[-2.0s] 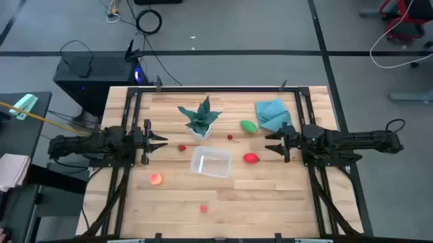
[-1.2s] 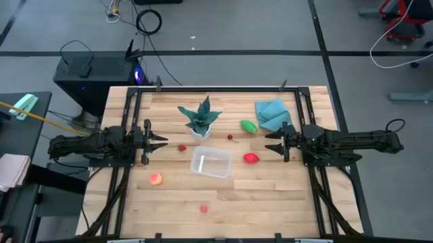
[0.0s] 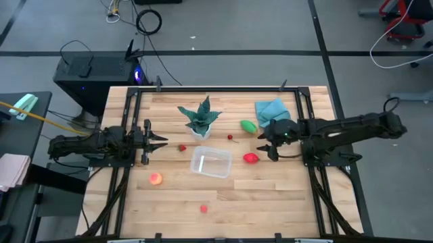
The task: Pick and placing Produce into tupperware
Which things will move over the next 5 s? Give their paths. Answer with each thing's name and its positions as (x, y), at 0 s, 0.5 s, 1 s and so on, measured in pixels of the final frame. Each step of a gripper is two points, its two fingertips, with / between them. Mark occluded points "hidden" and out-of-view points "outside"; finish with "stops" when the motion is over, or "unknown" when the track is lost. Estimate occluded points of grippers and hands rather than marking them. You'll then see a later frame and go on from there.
red toy fruit: (251, 158) (251, 158) (250, 158) (249, 157) (248, 157) (246, 155) (244, 154) (237, 151) (226, 154) (221, 159) (219, 162)
robot's right gripper: (257, 149)/(258, 139) (256, 157)/(257, 147) (254, 162)/(255, 152) (250, 162)/(251, 151) (248, 164)/(249, 154) (247, 163)/(247, 154) (244, 160)/(244, 150) (238, 157)/(237, 146) (226, 161)/(224, 150) (222, 166)/(220, 156) (221, 168)/(219, 158)

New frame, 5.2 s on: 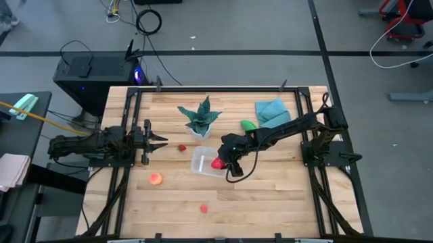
robot's right gripper: (221, 169)/(219, 159) (222, 171)/(219, 160) (220, 169)/(217, 158) (227, 156)/(226, 145) (245, 147)/(246, 137) (247, 145)/(248, 136) (245, 129)/(249, 121) (250, 117)/(254, 110) (251, 122)/(257, 113) (248, 129)/(254, 120) (240, 133)/(245, 123)

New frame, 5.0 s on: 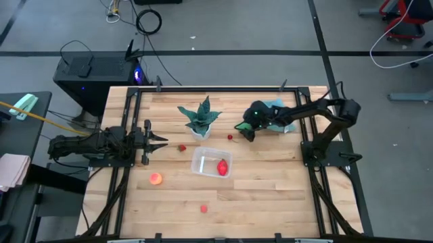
green toy vegetable: (248, 126) (248, 126) (247, 126) (244, 126) (236, 140) (227, 150) (217, 157) (215, 159) (213, 161) (210, 163) (209, 164)
robot's right gripper: (240, 133)/(245, 123) (243, 132)/(247, 123) (243, 131)/(246, 123) (240, 129)/(243, 121) (233, 148)/(232, 138) (222, 157)/(220, 147) (214, 164)/(213, 153) (213, 166)/(212, 156) (213, 167)/(211, 156) (213, 167)/(211, 156) (216, 160)/(215, 148)

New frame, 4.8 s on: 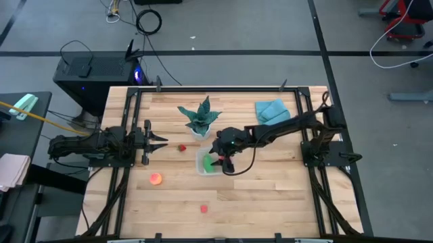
robot's right gripper: (211, 165)/(210, 153) (226, 142)/(227, 131) (234, 141)/(237, 132) (235, 144)/(238, 136) (234, 144)/(237, 137) (236, 147)/(238, 142) (237, 148)/(239, 143) (239, 145)/(241, 140) (240, 143)/(242, 139) stops

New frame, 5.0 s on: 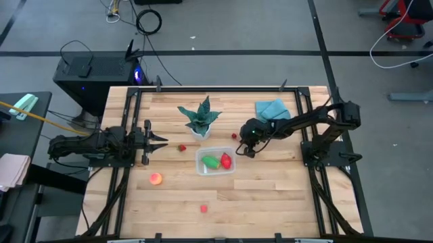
dark red cherry: (234, 136) (230, 129) (221, 146) (217, 156) hidden hidden hidden (219, 158) stops
robot's right gripper: (241, 142)/(241, 142) (237, 134)/(237, 134) (229, 151)/(229, 151) (227, 160)/(227, 160) (230, 160)/(230, 160) (227, 159)/(227, 159) (226, 161)/(225, 156) (235, 161)/(235, 155) (245, 166)/(245, 159) stops

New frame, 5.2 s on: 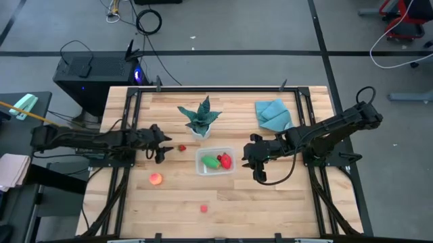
small strawberry: (182, 148) (182, 148) (182, 148) (182, 148) (182, 148) (182, 146) (183, 144) (188, 147) (192, 151) (195, 153) (198, 154)
robot's left gripper: (172, 140)/(174, 148) (176, 144)/(177, 151) (177, 145)/(178, 151) (178, 144)/(178, 151) (178, 145)/(178, 150) (178, 147)/(178, 148) (179, 146)/(179, 147) (184, 148)/(184, 148) (188, 151)/(188, 151) (189, 156)/(189, 156) (192, 154)/(192, 155)

